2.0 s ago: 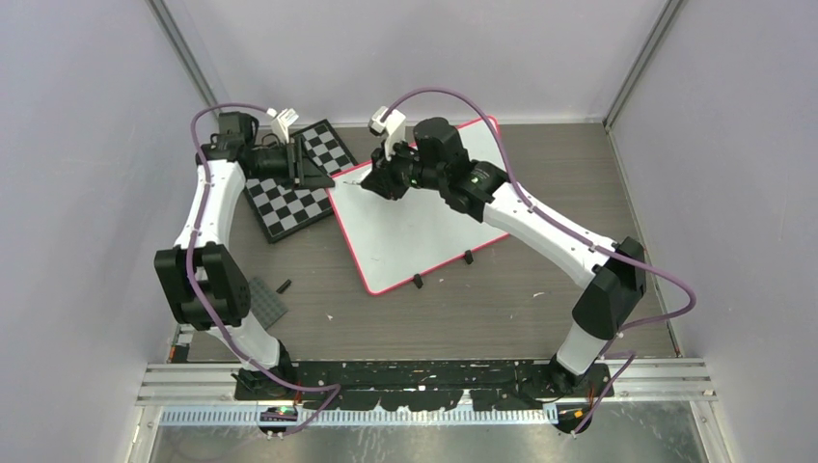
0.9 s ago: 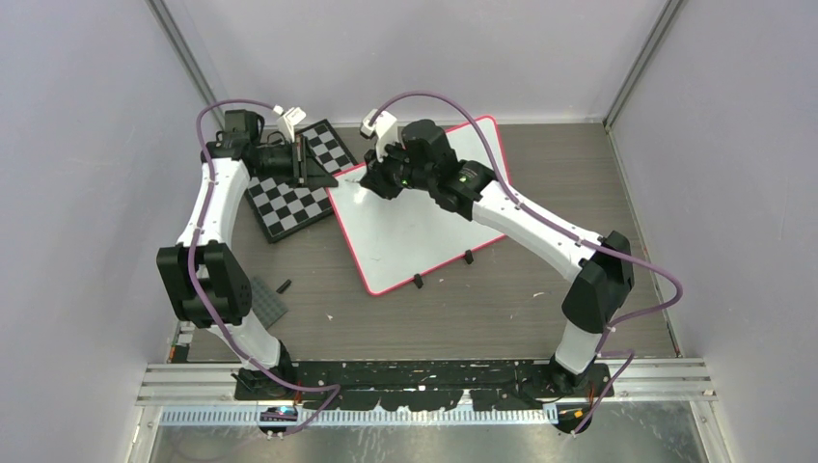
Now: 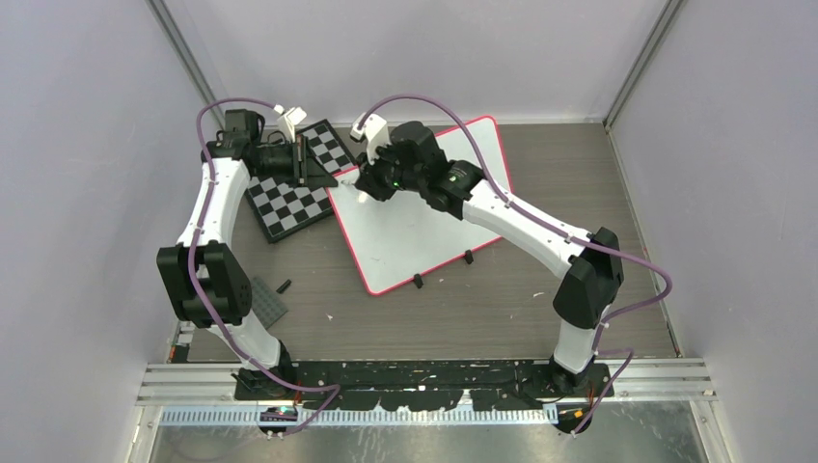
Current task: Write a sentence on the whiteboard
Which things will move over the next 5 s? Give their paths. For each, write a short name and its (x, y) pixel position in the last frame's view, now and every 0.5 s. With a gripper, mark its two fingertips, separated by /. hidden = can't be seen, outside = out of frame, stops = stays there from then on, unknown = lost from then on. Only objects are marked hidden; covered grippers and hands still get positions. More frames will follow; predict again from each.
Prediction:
white marker pen: (359, 184) (359, 190) (362, 199) (368, 205) (373, 204) (377, 197) (381, 191) (382, 193) (381, 197) (382, 196) (383, 189)
robot's right gripper: (357, 185)/(360, 182) (357, 191)/(360, 188) (363, 200)/(365, 197) (375, 203)/(378, 200) (362, 208)/(364, 206) (374, 193)/(376, 190) (383, 186)/(385, 183) (378, 186)/(380, 184) (380, 189)/(382, 186) (380, 192)/(382, 189) (384, 183)/(386, 180)

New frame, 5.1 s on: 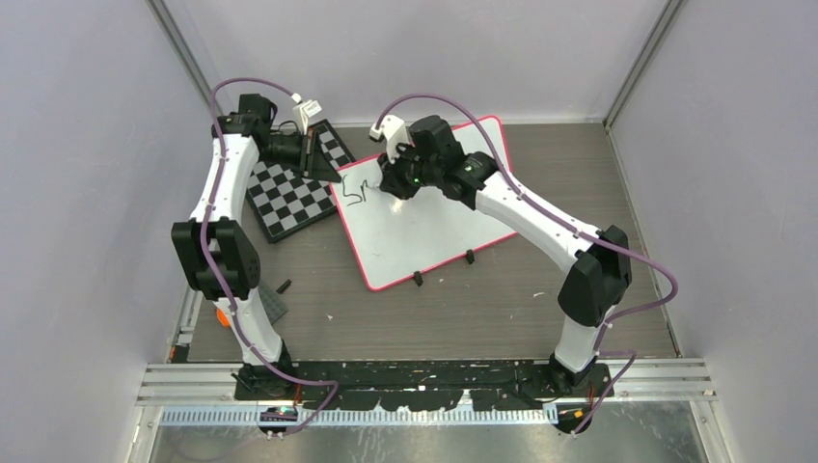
white marker pen: (383, 188) (384, 188) (389, 193) (395, 190) (396, 180) (394, 178) (396, 180) (400, 188) (399, 182) (394, 167) (395, 170)
robot's right gripper: (384, 186)/(386, 183) (384, 186)/(386, 183) (391, 183)/(393, 181) (393, 192)/(395, 190) (396, 179)/(398, 176) (392, 177)/(394, 174) (398, 175)/(400, 173) (400, 192)/(402, 189) (402, 178)/(404, 175) (392, 168)/(395, 165) (392, 170)/(395, 168)

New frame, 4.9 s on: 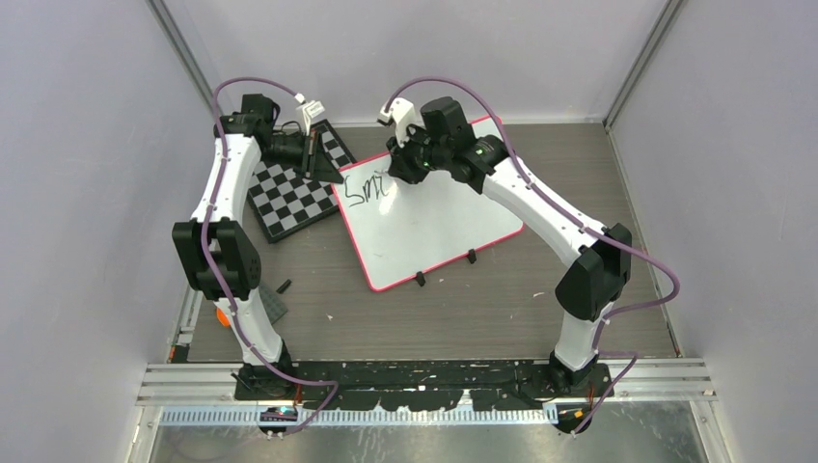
white marker pen: (392, 173) (402, 163) (403, 167) (407, 180) (414, 187) (413, 181) (412, 177) (412, 173) (419, 179) (425, 180) (427, 176)
robot's right gripper: (392, 171)/(394, 168) (406, 159)/(408, 157) (400, 167)/(403, 164) (407, 185)/(409, 183) (415, 182)/(417, 180) (412, 180)/(414, 178) (418, 168)/(420, 165) (411, 172)/(413, 169) (418, 184)/(420, 182) (425, 181)/(427, 178) (427, 168)/(429, 166)

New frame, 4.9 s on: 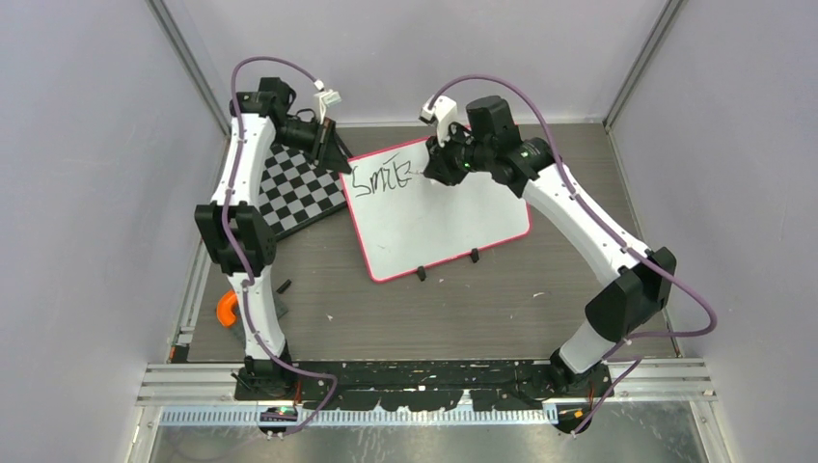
white marker pen: (427, 174) (428, 180) (433, 187) (436, 190) (433, 185) (434, 170) (435, 170) (441, 164) (446, 160) stops
robot's left gripper: (351, 169)/(352, 169) (346, 172)/(353, 175) (332, 193)/(343, 194) (343, 194)/(355, 195) (359, 189)/(369, 190) (362, 186)/(367, 186) stops
robot's right gripper: (426, 173)/(428, 170) (428, 179)/(430, 177) (433, 186)/(436, 184) (436, 190)/(438, 188) (433, 185)/(435, 183) (433, 169)/(436, 167) (432, 173)/(434, 171) (439, 165)/(442, 164) (447, 159)/(450, 157) (443, 161)/(445, 159) (448, 165)/(451, 163)

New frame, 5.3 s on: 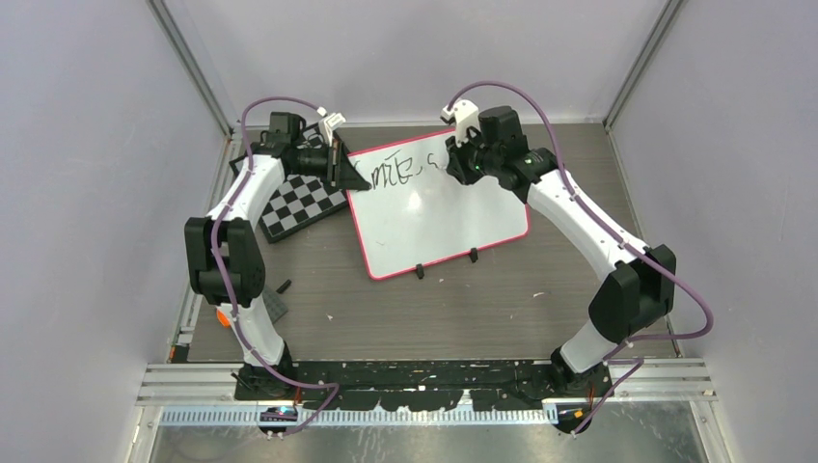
white marker pen: (450, 170) (455, 165) (456, 161) (457, 159) (460, 160) (460, 166) (460, 171) (465, 168) (468, 163) (473, 161) (477, 160)
robot's right gripper: (451, 169)/(453, 167) (447, 172)/(450, 171) (454, 161)/(457, 160) (458, 158)/(460, 156) (459, 156)/(462, 154) (458, 152)/(460, 150) (459, 168)/(462, 166) (466, 167)/(469, 165) (467, 161)/(469, 159) (474, 160)/(477, 158) (476, 160)/(479, 159)

